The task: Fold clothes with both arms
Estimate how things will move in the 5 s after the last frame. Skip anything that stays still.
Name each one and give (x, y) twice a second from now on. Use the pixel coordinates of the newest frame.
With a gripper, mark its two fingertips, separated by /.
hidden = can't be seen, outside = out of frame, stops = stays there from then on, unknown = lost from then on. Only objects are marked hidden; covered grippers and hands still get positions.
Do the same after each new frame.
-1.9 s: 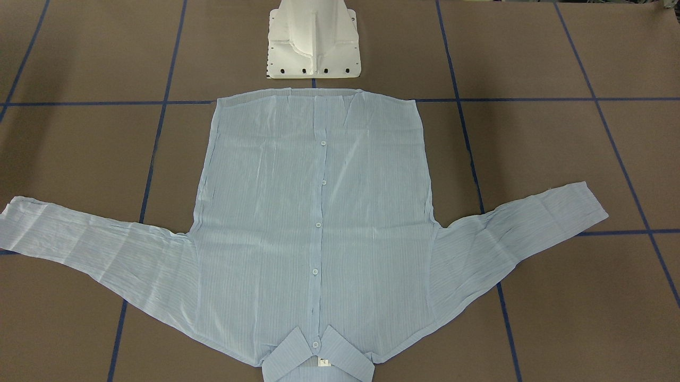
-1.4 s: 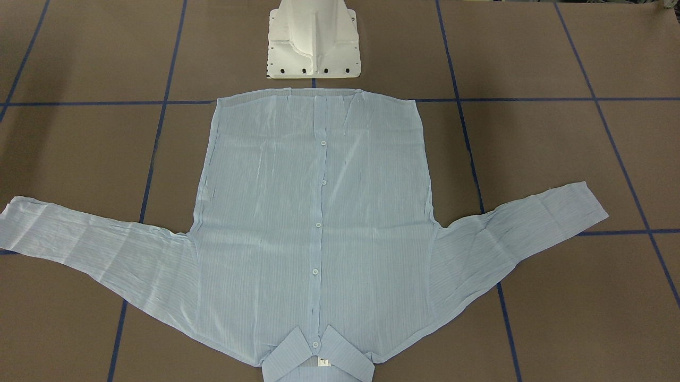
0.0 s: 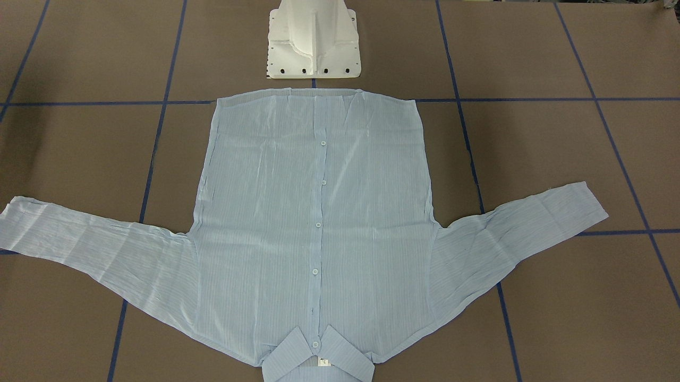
light blue button-up shirt: (311, 238) (311, 238) (311, 238) (311, 238) (311, 238) (311, 238) (319, 237) (327, 237) (333, 236) (337, 234) (340, 233)
robot's right gripper: outside outside (2, 220)/outside (8, 227)/outside (9, 228)/outside (2, 229)/(2, 229) (10, 235)/(9, 235) (139, 239)/(139, 239) (270, 255)/(270, 255) (352, 250)/(352, 250) (388, 235)/(385, 235)

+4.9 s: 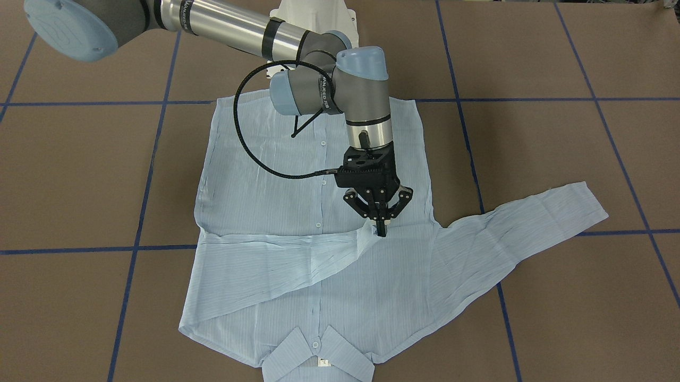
robot's left gripper: outside outside outside (669, 184)/(628, 170) (630, 183)/(597, 173) (605, 186)/(581, 180) (597, 185)/(573, 179) (593, 186)/(570, 180) (592, 187)/(570, 181) (588, 186)/(566, 180) (582, 185)/(567, 182)
robot's right gripper: (382, 237)/(382, 237) (411, 232)/(382, 230) (337, 262)/(288, 255) (140, 250)/(83, 252) outside outside outside stops

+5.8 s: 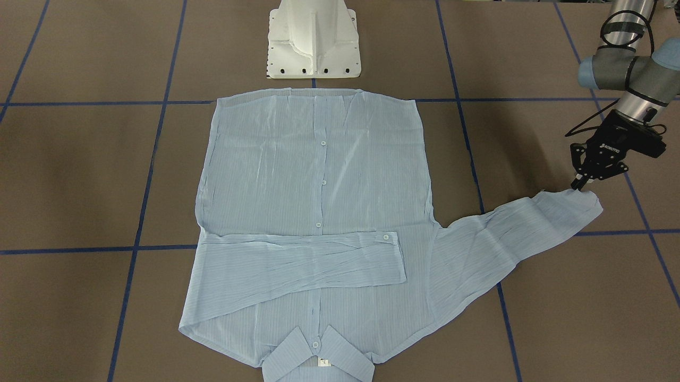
light blue button-up shirt: (340, 233) (332, 233) (325, 233) (323, 233) stops
robot's left gripper: (573, 189)/(573, 189) (530, 212)/(530, 212) (415, 228)/(415, 228) (313, 209)/(312, 209) (287, 201)/(287, 201) (273, 201)/(271, 200) (288, 196)/(262, 182) (352, 197)/(316, 176) (429, 209)/(392, 185) (477, 213)/(439, 188) (482, 214)/(443, 188)
robot's right gripper: outside outside outside outside outside outside outside (107, 186)/(64, 186) (224, 205)/(180, 205) (293, 248)/(249, 248) (315, 248)/(275, 249)

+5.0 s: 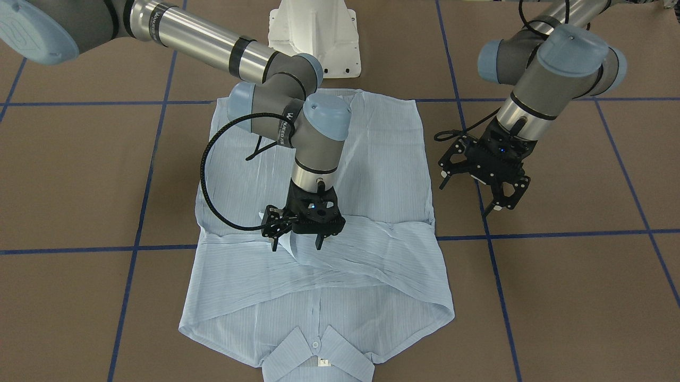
robot's left gripper: (482, 214)/(443, 188) (483, 213)/(444, 188) (482, 213)/(444, 188) (479, 207)/(439, 185) (461, 167)/(423, 151) (437, 125)/(404, 116) (431, 109)/(401, 104) (423, 108)/(409, 106) (420, 107)/(408, 105) (416, 107)/(408, 106) (411, 106)/(411, 106)
robot's right gripper: (315, 248)/(275, 249) (293, 242)/(255, 246) (234, 263)/(193, 273) (181, 249)/(129, 260) (177, 170)/(132, 169) (199, 121)/(162, 117) (215, 101)/(180, 98) (217, 99)/(181, 96) stops

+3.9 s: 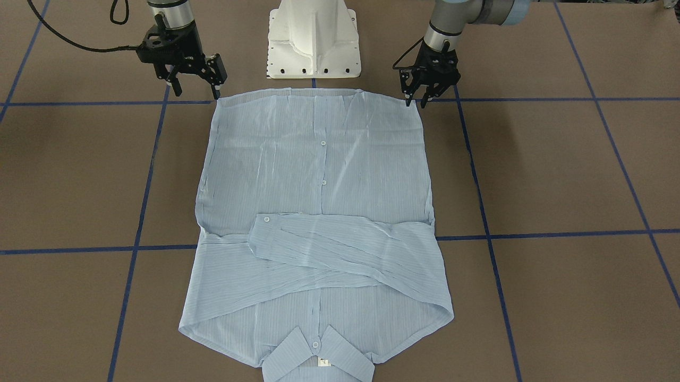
light blue button-up shirt: (318, 231) (318, 231) (318, 231) (318, 231) (318, 231) (318, 231) (318, 231) (318, 231) (318, 231) (316, 217) (312, 182)
robot's left gripper: (421, 107)/(408, 105) (417, 107)/(409, 106) (412, 106)/(411, 106) (408, 105)/(408, 105) (406, 107)/(406, 107) (406, 108)/(406, 108) (406, 107)/(406, 107) (406, 107)/(406, 107) (406, 107)/(406, 107) (402, 101)/(402, 101) (389, 47)/(389, 47)
robot's right gripper: (217, 99)/(182, 96) (217, 99)/(182, 96) (219, 98)/(184, 95) (224, 97)/(191, 94) (222, 100)/(195, 98) (220, 101)/(205, 100) (225, 103)/(210, 102) (227, 103)/(215, 102) (224, 102)/(224, 102) (221, 100)/(221, 100) (202, 46)/(202, 46)

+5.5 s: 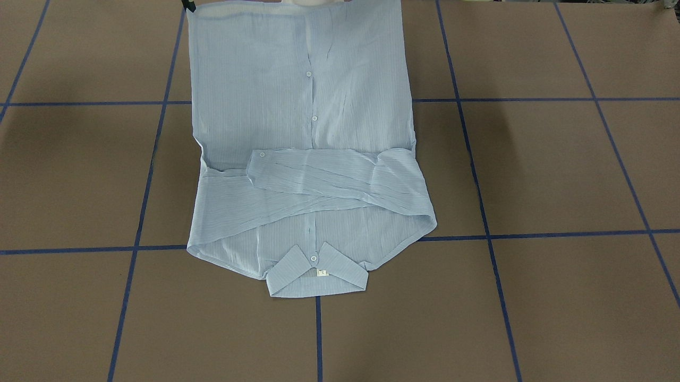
light blue button-up shirt: (307, 144) (309, 168) (312, 192) (313, 210) (313, 210) (313, 210) (313, 210) (313, 210) (317, 211) (330, 215) (343, 219)
robot's left gripper: outside (405, 66)/(405, 66) (420, 144)/(420, 144) (424, 215)/(424, 215) (436, 240)/(436, 240) (432, 230)/(419, 228) (447, 185)/(412, 173) (436, 159)/(404, 148) (417, 155)/(396, 148) (406, 151)/(399, 149) (438, 170)/(437, 170)
robot's right gripper: (193, 14)/(193, 14) (186, 50)/(186, 50) (188, 134)/(188, 134) (191, 223)/(191, 223) (187, 248)/(186, 248) (205, 246)/(182, 239) (208, 229)/(169, 221) stops

